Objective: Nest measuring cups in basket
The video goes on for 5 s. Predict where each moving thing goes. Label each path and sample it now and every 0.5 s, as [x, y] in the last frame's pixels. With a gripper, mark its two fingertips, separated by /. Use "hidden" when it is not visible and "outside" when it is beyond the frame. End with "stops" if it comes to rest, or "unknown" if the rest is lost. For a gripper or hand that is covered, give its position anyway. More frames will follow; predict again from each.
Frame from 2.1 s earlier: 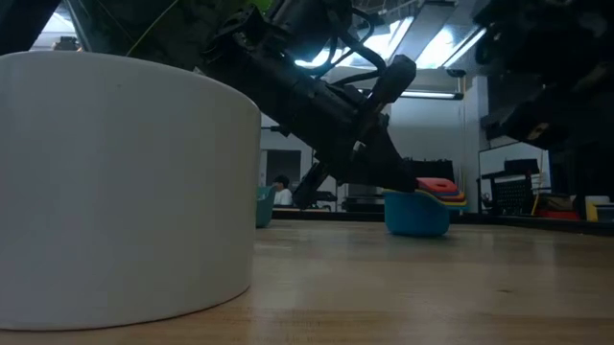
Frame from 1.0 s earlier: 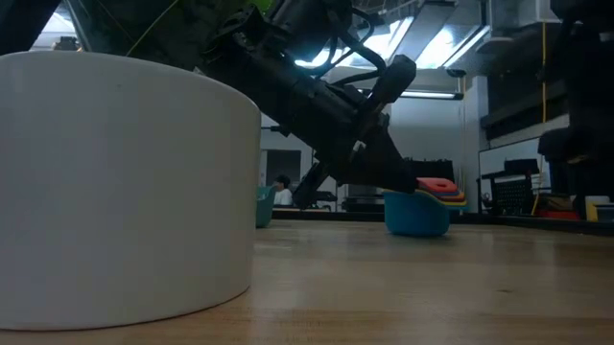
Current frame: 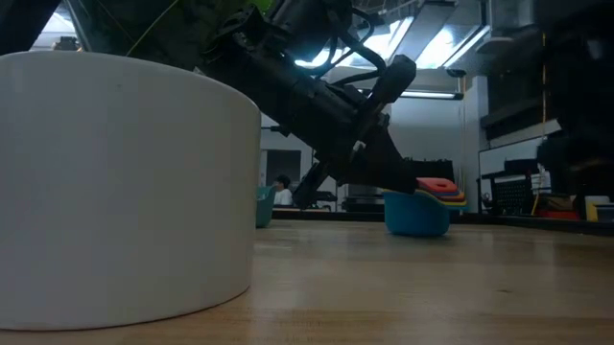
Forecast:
green measuring spoon: hidden [576, 137] [501, 111] [442, 117] [435, 142] [436, 149] [437, 152] [440, 170] [441, 181] stops
left gripper: [413, 192]/[417, 186] [414, 191]/[418, 186] [413, 173]/[418, 166] [407, 127]/[414, 120] [400, 127]/[406, 119] [398, 129]/[404, 122] [398, 129]/[404, 122] [398, 130]/[404, 122] [398, 130]/[405, 122] [399, 129]/[406, 121] [392, 129]/[398, 122]
right gripper: outside outside [474, 121]/[483, 126] [430, 116]/[438, 118] [424, 145]/[431, 147] [425, 153]/[432, 155] [424, 153]/[432, 156] [422, 154]/[433, 158] [425, 139]/[436, 146] [461, 121]/[467, 126] [493, 160]/[499, 163]

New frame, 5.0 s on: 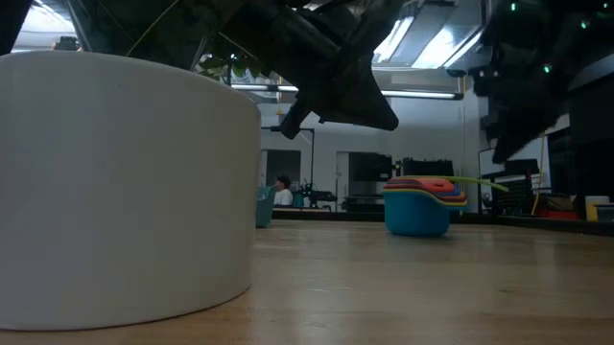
left gripper: [392, 129]/[398, 122] [383, 131]/[389, 124] [384, 157]/[390, 151] [386, 184]/[392, 177] [388, 200]/[393, 194] [390, 202]/[395, 196] stops
right gripper: [493, 160]/[499, 163] [499, 189]/[505, 191] [504, 202]/[511, 204] [510, 215]/[516, 217] [508, 220]/[515, 222] [496, 212]/[502, 215] [483, 205]/[489, 208] [480, 201]/[486, 204] [484, 198]/[489, 202] [490, 191]/[495, 195] [479, 178]/[484, 183]

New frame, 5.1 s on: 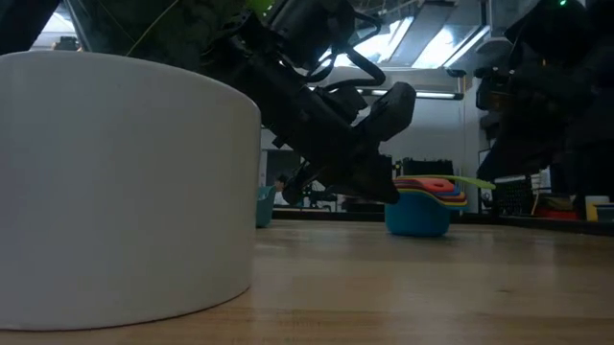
green measuring spoon: [439, 181] [434, 181] [429, 181] stops
left gripper: [394, 202]/[399, 196] [396, 200]/[401, 194] [398, 198]/[403, 192] [399, 196]/[405, 190] [392, 209]/[413, 193] [391, 224]/[420, 201] [406, 214]/[434, 182] [413, 199]/[438, 162] [412, 198]/[437, 164] [412, 187]/[436, 154] [409, 152]/[429, 114]
right gripper: [477, 175]/[482, 180] [470, 170]/[475, 174] [463, 164]/[468, 168] [457, 158]/[460, 162] [456, 131]/[460, 135] [456, 123]/[459, 128] [457, 126]/[461, 131] [458, 127]/[461, 132] [458, 127]/[461, 132] [458, 129]/[462, 133] [461, 133]/[465, 137]

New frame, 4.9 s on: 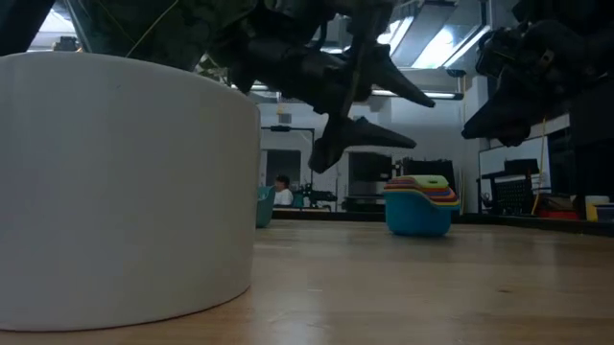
green measuring spoon: [425, 181] [426, 181] [428, 181] [428, 181] [428, 181] [426, 181] [422, 181] [410, 179] [404, 174] [408, 175] [416, 180]
stack of colorful measuring cups: [420, 206] [420, 206] [420, 206] [420, 206] [420, 206] [414, 205] [408, 205] stops
left gripper: [415, 145]/[435, 104] [401, 172]/[422, 140] [413, 187]/[433, 160] [411, 202]/[428, 167] [412, 199]/[430, 167] [413, 198]/[431, 167] [412, 199]/[430, 168] [407, 201]/[425, 171] stops
right gripper: [461, 133]/[465, 137] [464, 145]/[468, 149] [471, 175]/[475, 179] [468, 197]/[472, 202] [459, 210]/[463, 214] [443, 215]/[447, 219] [426, 218]/[430, 223] [418, 213]/[422, 218] [414, 208]/[418, 212] [415, 211]/[419, 216] [419, 214]/[423, 219]

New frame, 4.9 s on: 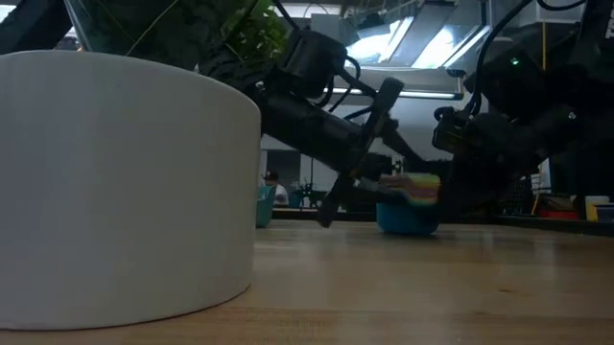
green measuring spoon: [417, 179] [411, 181] [410, 180] [409, 179] [407, 164] [405, 146] [403, 128] [294, 41] hidden hidden hidden
stack of colorful measuring cups: [408, 205] [407, 205] [406, 205] [406, 205] [402, 191] [397, 172] [391, 154] [296, 73] hidden hidden hidden
left gripper: [405, 200]/[429, 172] [402, 203]/[428, 173] [401, 201]/[427, 173] [400, 199]/[425, 173] [399, 182]/[425, 160] [397, 163]/[426, 145] [395, 143]/[426, 129] [291, 59]/[324, 44] outside outside outside
right gripper: [419, 215]/[423, 219] [419, 214]/[423, 218] [418, 213]/[421, 218] [416, 212]/[420, 217] [418, 202]/[422, 207] [422, 191]/[425, 196] [425, 179]/[429, 184] [436, 145]/[440, 149] stops

